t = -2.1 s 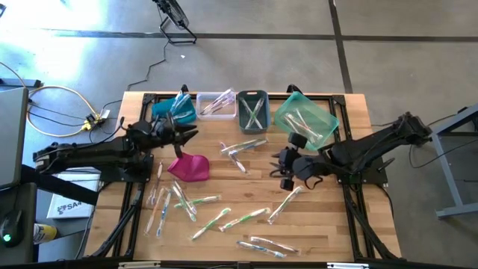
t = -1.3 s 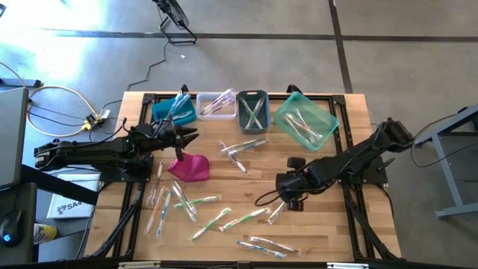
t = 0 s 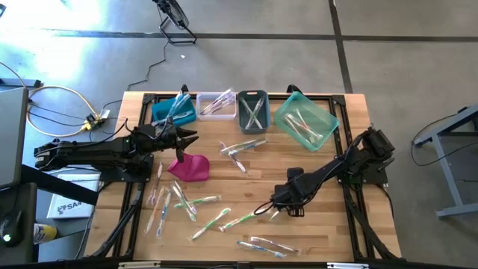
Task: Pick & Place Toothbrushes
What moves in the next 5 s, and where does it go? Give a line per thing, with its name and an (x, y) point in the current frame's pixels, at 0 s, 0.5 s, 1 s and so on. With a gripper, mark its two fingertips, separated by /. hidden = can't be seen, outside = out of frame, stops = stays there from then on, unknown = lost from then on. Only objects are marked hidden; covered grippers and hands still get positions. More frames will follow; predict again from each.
wrapped gray toothbrush: (285, 204) (285, 204) (281, 198) (278, 192) (270, 180) (257, 153) (251, 123) (246, 106) (245, 101) (248, 103) (249, 108)
robot's right gripper: (294, 199)/(293, 188) (293, 199)/(293, 193) (294, 196)/(294, 195) (293, 194)/(293, 194) (282, 183)/(282, 183) (264, 158)/(264, 158) (252, 125)/(252, 125) (249, 109)/(249, 109) (247, 108)/(247, 108) (253, 110)/(253, 110) (255, 114)/(256, 114)

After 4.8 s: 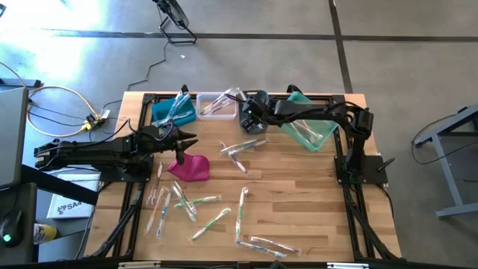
robot's right gripper: (255, 113)/(255, 113) (256, 116)/(257, 116) (255, 117)/(259, 115) (253, 115)/(256, 112) (246, 121)/(248, 119) (242, 134)/(243, 133) (257, 145)/(258, 143) (266, 185)/(266, 184) (276, 224)/(276, 222) (288, 242)/(289, 241) (288, 241)/(288, 239)

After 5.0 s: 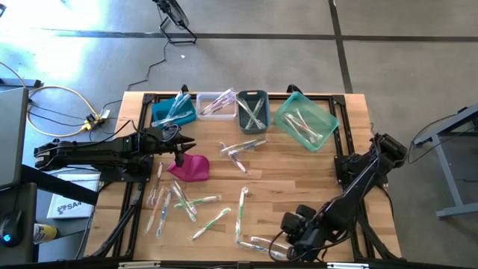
wrapped purple toothbrush: (275, 244) (275, 244) (275, 244) (275, 244) (275, 242) (275, 239) (274, 235) (269, 228) (278, 203) (285, 181) (279, 161)
robot's right gripper: (288, 241)/(288, 239) (288, 246)/(290, 238) (289, 252)/(292, 244) (289, 251)/(291, 244) (288, 248)/(290, 243) (290, 246)/(290, 245) (290, 247)/(290, 247) (282, 236)/(282, 236) (291, 206)/(291, 206) (299, 187)/(299, 186) (291, 171)/(292, 170)

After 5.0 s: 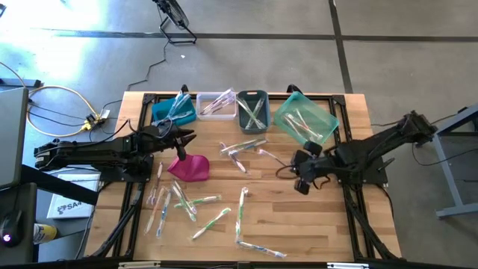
wrapped purple toothbrush: (279, 161) (264, 158) (258, 153) (252, 149) (248, 146) (247, 148) stops
robot's left gripper: (194, 131)/(196, 135) (196, 130)/(198, 134) (202, 130)/(203, 134) (218, 137)/(218, 141) (232, 138)/(232, 143) (237, 138)/(237, 143) (237, 139)/(237, 143) (237, 137)/(237, 145) (237, 137)/(237, 146) (237, 138)/(237, 148) (241, 138)/(241, 148)
robot's right gripper: (291, 171)/(292, 170) (271, 163)/(271, 162) (265, 149)/(265, 149) (256, 153)/(256, 152) (252, 151)/(252, 150) (252, 154)/(252, 154) stops

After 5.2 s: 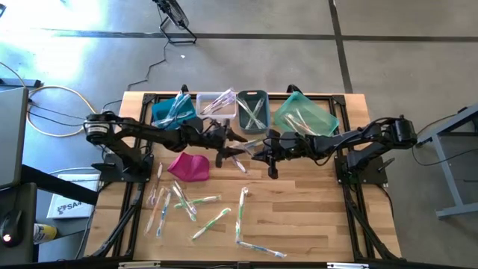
wrapped purple toothbrush: (247, 151) (247, 151) (247, 152) (247, 152) (246, 152) (244, 147) (235, 128) (223, 113) (214, 102) stops
robot's left gripper: (248, 143)/(246, 152) (248, 146)/(246, 153) (247, 148)/(247, 149) (247, 149)/(247, 150) (247, 150)/(247, 150) (245, 143)/(245, 144) (236, 122)/(236, 123) (218, 89)/(218, 90) (220, 89)/(221, 89) (222, 93)/(222, 93) (219, 96)/(222, 97)
robot's right gripper: (252, 157)/(252, 157) (252, 157)/(252, 156) (252, 157)/(252, 156) (252, 159)/(252, 155) (254, 164)/(254, 155) (263, 161)/(264, 152) stops

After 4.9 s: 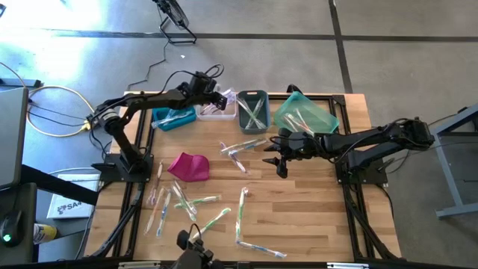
wrapped purple toothbrush: (211, 105) (211, 105) (213, 104) (214, 102) (216, 103) (220, 103) stops
robot's left gripper: (221, 96)/(222, 97) (214, 94)/(220, 98) (203, 98)/(210, 102) (212, 91)/(218, 95) (222, 85)/(222, 85) (225, 84)/(225, 84) (220, 86)/(220, 86) (214, 87)/(214, 87) (213, 94)/(213, 94) (220, 108)/(220, 108) (222, 126)/(222, 126)

